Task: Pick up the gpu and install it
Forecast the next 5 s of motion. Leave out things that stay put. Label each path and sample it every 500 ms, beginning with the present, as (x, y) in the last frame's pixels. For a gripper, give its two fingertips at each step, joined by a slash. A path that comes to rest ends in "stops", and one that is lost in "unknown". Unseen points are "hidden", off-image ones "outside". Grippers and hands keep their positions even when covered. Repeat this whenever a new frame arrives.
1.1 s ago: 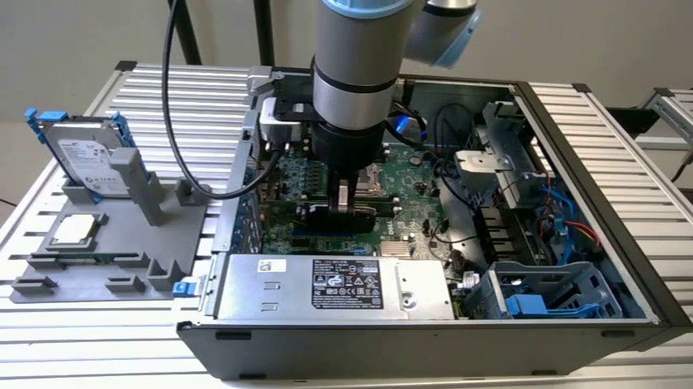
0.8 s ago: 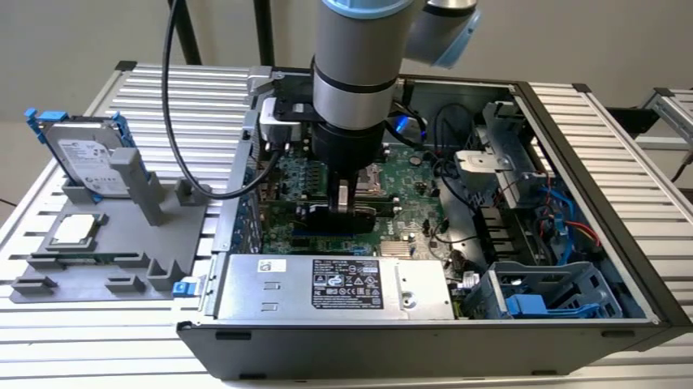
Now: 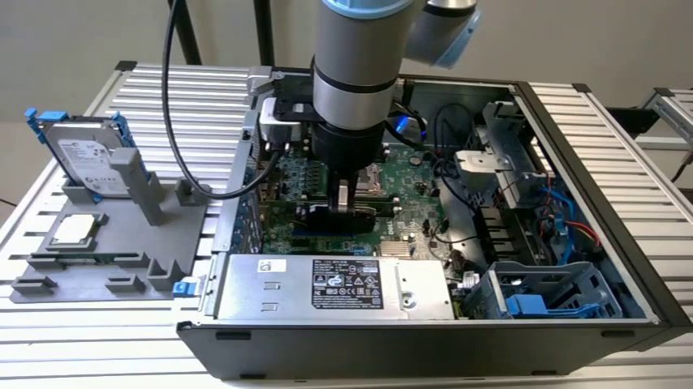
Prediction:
gripper: (340, 214)/(340, 214) (340, 214)/(340, 214) (339, 215)/(339, 215) (339, 215)/(339, 215) (339, 215)/(339, 215) (337, 215)/(337, 215) (336, 219)/(336, 219) (336, 220)/(336, 220) (337, 213)/(336, 225) (337, 191)/(337, 242) (338, 184)/(338, 235)

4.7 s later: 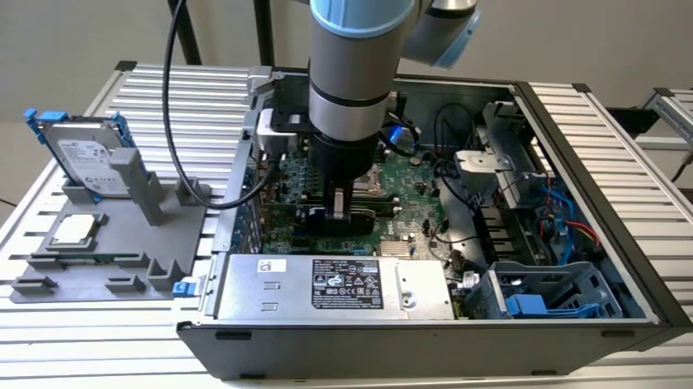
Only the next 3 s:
gripper: (337, 190)/(337, 241) (338, 180)/(338, 231) (339, 169)/(339, 220) (340, 158)/(340, 211) (339, 190)/(339, 190) stops

